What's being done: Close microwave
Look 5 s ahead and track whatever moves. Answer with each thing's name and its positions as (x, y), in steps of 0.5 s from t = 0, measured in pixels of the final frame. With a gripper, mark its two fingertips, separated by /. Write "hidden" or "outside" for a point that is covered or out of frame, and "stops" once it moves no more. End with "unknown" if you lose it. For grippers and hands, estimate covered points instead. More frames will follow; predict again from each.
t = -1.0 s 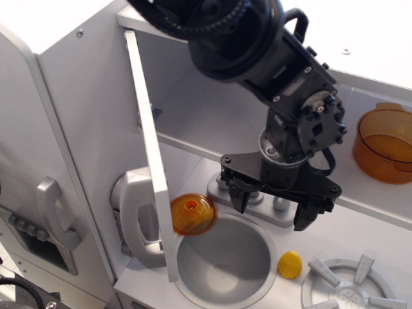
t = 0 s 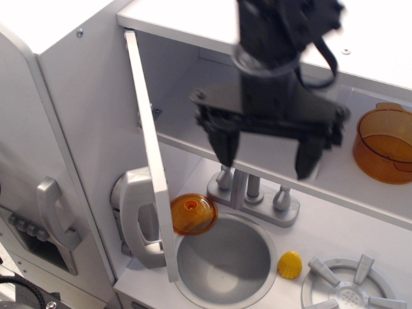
white microwave door: (150, 156) (140, 157) (138, 158) (138, 158) (138, 158) (140, 158) (193, 141) (209, 130) (212, 128) (214, 126) (223, 117)
black robot gripper: (227, 167)/(303, 178) (153, 142)/(224, 146) (117, 98)/(183, 96) (80, 84)/(149, 81) (68, 121)/(138, 127) (113, 131)/(179, 132) (171, 109)/(239, 106) (200, 145)/(277, 154) (164, 188)/(230, 204) (168, 178)/(227, 188) (195, 146)/(253, 153)

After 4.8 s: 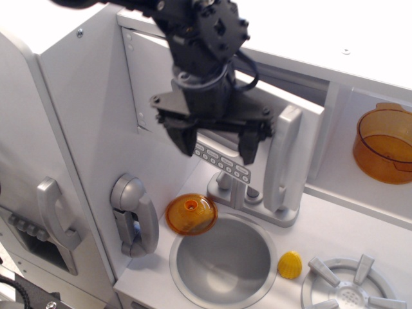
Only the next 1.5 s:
white microwave door: (220, 120) (226, 112) (229, 108) (229, 108)
black robot gripper: (189, 156)/(248, 164) (204, 132)/(262, 137) (217, 127)/(274, 131) (165, 145)/(222, 151)

